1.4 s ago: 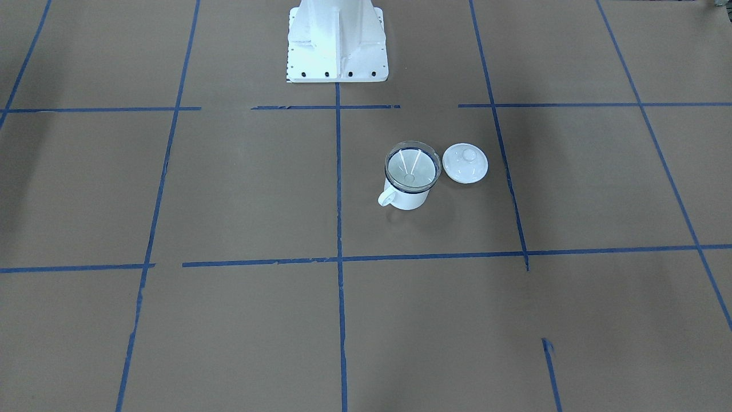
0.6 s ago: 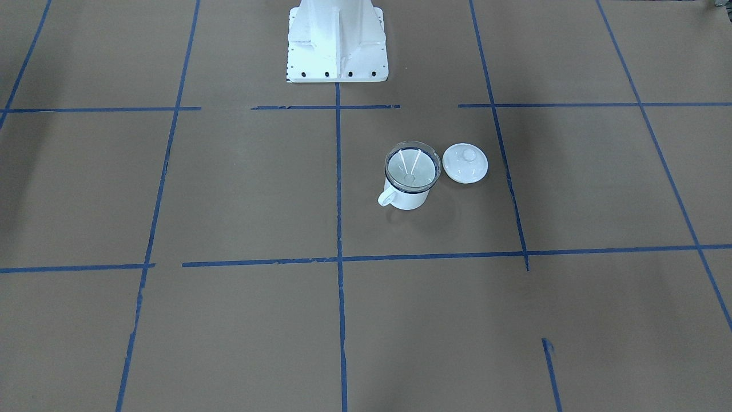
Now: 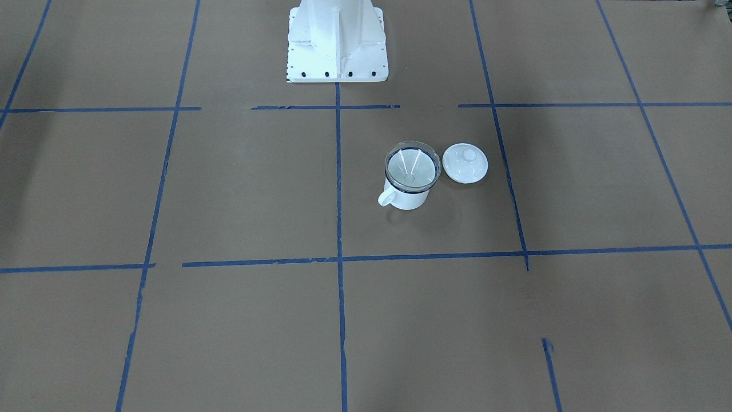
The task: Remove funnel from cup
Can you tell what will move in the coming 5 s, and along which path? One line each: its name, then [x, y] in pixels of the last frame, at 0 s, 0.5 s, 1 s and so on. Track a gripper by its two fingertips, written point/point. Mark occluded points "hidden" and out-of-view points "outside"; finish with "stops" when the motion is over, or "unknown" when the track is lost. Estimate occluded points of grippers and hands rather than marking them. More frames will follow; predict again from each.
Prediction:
clear plastic funnel: [412, 171] [412, 171] [412, 171] [412, 171] [412, 171] [412, 171] [413, 169] [415, 165] [417, 161] [434, 185] [466, 239]
robot's left gripper: outside outside outside [676, 193]/[628, 182] [500, 184]/[453, 184] [422, 181]/[378, 186] [410, 176]/[368, 183] [405, 171]/[371, 178] [394, 169]/[393, 169] [398, 143]/[396, 143] [444, 164]/[442, 165]

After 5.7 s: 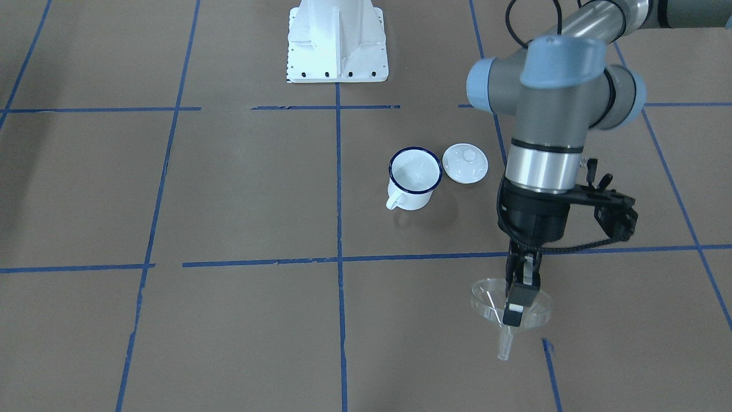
clear plastic funnel: [510, 312] [510, 324] [509, 336] [507, 338] [504, 329] [505, 322] [508, 317] [510, 315] [513, 316] stops
robot's left gripper: [512, 322]/[512, 323] [524, 353]/[524, 354] [514, 350]/[514, 351] [511, 349]/[511, 350] [507, 337]/[509, 353] [513, 306]/[499, 328] [517, 292]/[495, 313] [535, 208]/[494, 216] [511, 160]/[470, 161] [485, 146]/[448, 147] [484, 150]/[448, 154]

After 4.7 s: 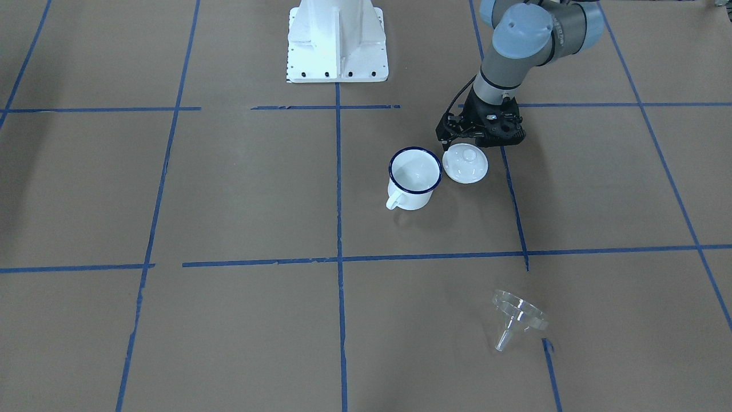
white round lid: [464, 162] [464, 162] [464, 162] [464, 162] [464, 162] [464, 162] [465, 162] [469, 160] [474, 158] [462, 162] [444, 168]
robot's left gripper: [483, 147]/[446, 150] [486, 153]/[450, 157] [488, 156]/[452, 160] [486, 156]/[452, 161] [486, 156]/[452, 161] [487, 157]/[453, 161] [483, 158]/[454, 162] [475, 159]/[460, 161] [480, 154]/[465, 156] [499, 134]/[483, 136] [460, 147]/[443, 150]

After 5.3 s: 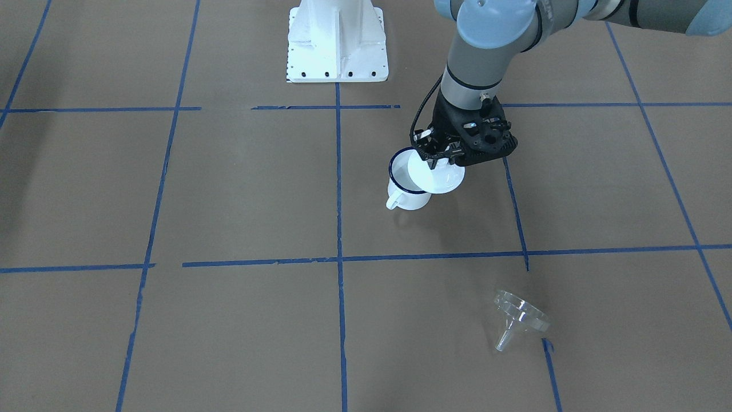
white round lid: [436, 171] [424, 171] [417, 169] stops
robot's left gripper: [449, 163]/[432, 167] [435, 169]/[419, 172] [428, 162]/[412, 165] [429, 162]/[413, 165] [430, 162]/[414, 166] [429, 163]/[414, 166] [428, 162]/[412, 165] [438, 159]/[403, 168] [494, 157]/[449, 159] outside/[686, 169] outside

